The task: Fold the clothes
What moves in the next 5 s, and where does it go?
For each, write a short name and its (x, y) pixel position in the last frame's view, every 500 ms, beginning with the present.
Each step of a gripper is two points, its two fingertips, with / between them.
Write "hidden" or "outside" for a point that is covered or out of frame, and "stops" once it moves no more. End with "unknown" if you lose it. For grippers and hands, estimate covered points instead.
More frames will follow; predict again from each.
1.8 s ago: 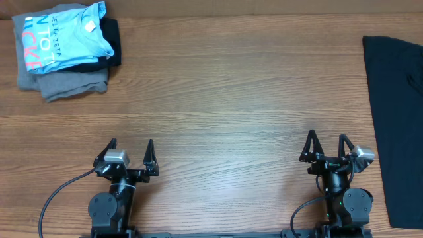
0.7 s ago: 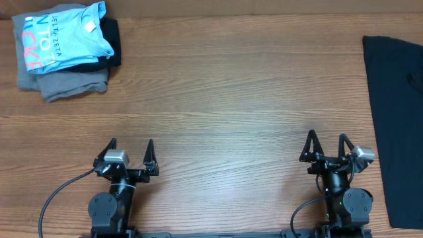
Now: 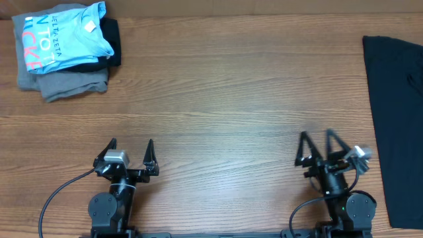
robot's right gripper: (298, 135)/(321, 131) (281, 164)/(292, 140) (302, 133)/(327, 114) (355, 48)/(388, 65) (418, 48)/outside outside outside outside outside outside outside

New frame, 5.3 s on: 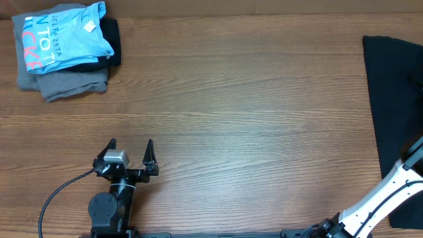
black T-shirt: (399, 127) (399, 124) (364, 104) (289, 92) (230, 82) stops
robot's left gripper: (114, 140)/(149, 140) (114, 140)/(149, 140) (114, 140)/(149, 140) (114, 140)/(149, 140) (114, 140)/(149, 140) (114, 140)/(149, 140) (139, 139)/(167, 146) (150, 129)/(175, 139) (161, 129)/(184, 123) (147, 127)/(176, 123) (151, 127)/(176, 124)
robot's right gripper: outside outside (291, 30)/(291, 30) (169, 81)/(169, 81) (171, 91)/(201, 89) (275, 63)/(305, 78) (285, 73)/(312, 91) (275, 74)/(297, 94) (274, 73)/(296, 93) stops

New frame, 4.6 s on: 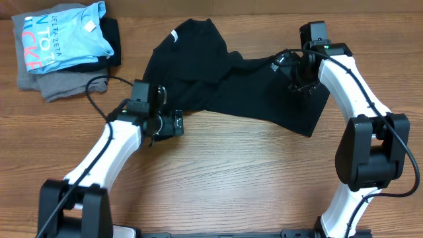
black T-shirt: (230, 82) (230, 82) (229, 83) (229, 84) (229, 84) (229, 84) (229, 85) (228, 87) (227, 89) (228, 103) (240, 130)
robot's left gripper: (151, 124)/(180, 121) (158, 124)/(168, 123) (162, 123)/(162, 123) (160, 127)/(160, 127) (160, 127)/(161, 127) (160, 127)/(161, 127) (160, 127)/(161, 127) (160, 128)/(160, 128) (155, 134)/(155, 134) (152, 149)/(152, 149) (152, 133)/(152, 133)
robot's right gripper: (274, 71)/(296, 90) (274, 70)/(296, 89) (274, 67)/(296, 87) (273, 50)/(294, 65) (271, 64)/(290, 75) (269, 69)/(284, 77) (277, 74)/(280, 75) (280, 79)/(280, 79) (307, 75)/(308, 75) (342, 102)/(342, 103) (358, 120)/(358, 120)

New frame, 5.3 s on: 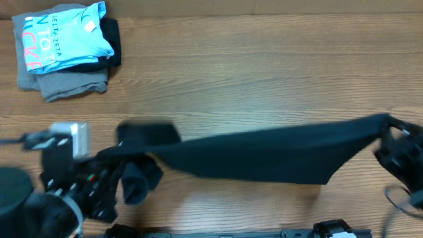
black T-shirt: (248, 154) (239, 168) (241, 121) (234, 109) stops
robot's left gripper: (126, 151)/(126, 151) (100, 129)/(100, 129) (149, 26)/(149, 26) (145, 55)/(174, 53) (132, 53)/(166, 52) (131, 64)/(173, 59) (172, 116)/(216, 126) (196, 169)/(230, 177) (195, 187)/(225, 193) (194, 179)/(220, 183) (201, 177)/(216, 181)
robot's right gripper: (387, 124)/(387, 124) outside (347, 21)/(347, 21) (320, 34)/(343, 52) (331, 42)/(359, 64) (345, 53)/(377, 81) (353, 59)/(389, 86) (359, 58)/(396, 85) (362, 50)/(399, 77) (355, 50)/(391, 75) (354, 52)/(391, 77)

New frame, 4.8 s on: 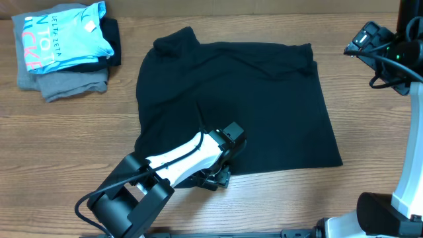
black T-shirt: (232, 110) (231, 111) (226, 114) (223, 116) (223, 116) (223, 116) (223, 116) (220, 119) stops
robot's left gripper: (198, 177)/(220, 181) (205, 180)/(206, 180) (185, 191)/(186, 192) (168, 188)/(199, 195) (164, 185)/(194, 191) (179, 194)/(204, 200) (189, 200)/(189, 200) (177, 179)/(194, 184) (184, 180)/(201, 185) (177, 195)/(197, 203) (176, 198)/(205, 208)
robot's right gripper: (355, 50)/(391, 76) (354, 56)/(390, 81) (344, 75)/(380, 98) (331, 102)/(366, 122) (327, 106)/(360, 125) (327, 107)/(360, 126) (327, 105)/(360, 124) (326, 104)/(358, 123) (326, 103)/(358, 123) (318, 122)/(349, 140) (303, 144)/(332, 165)

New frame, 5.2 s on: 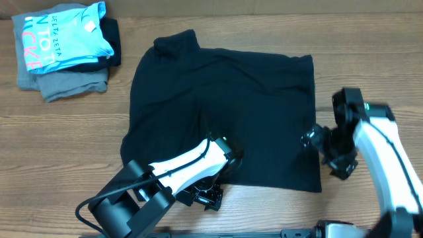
robot's left gripper: (177, 197)/(206, 207) (175, 194)/(205, 203) (175, 194)/(206, 203) (183, 193)/(207, 200) (190, 202)/(195, 203) (172, 211)/(172, 211) (204, 162)/(204, 162) (179, 141)/(210, 150) (153, 150)/(190, 149) (166, 185)/(195, 180) (164, 185)/(187, 177)
robot's right gripper: (304, 151)/(331, 174) (294, 169)/(315, 195) (294, 175)/(308, 196) (297, 178)/(303, 189) (299, 182)/(300, 183) (301, 180)/(301, 180) (304, 173)/(304, 173) stops

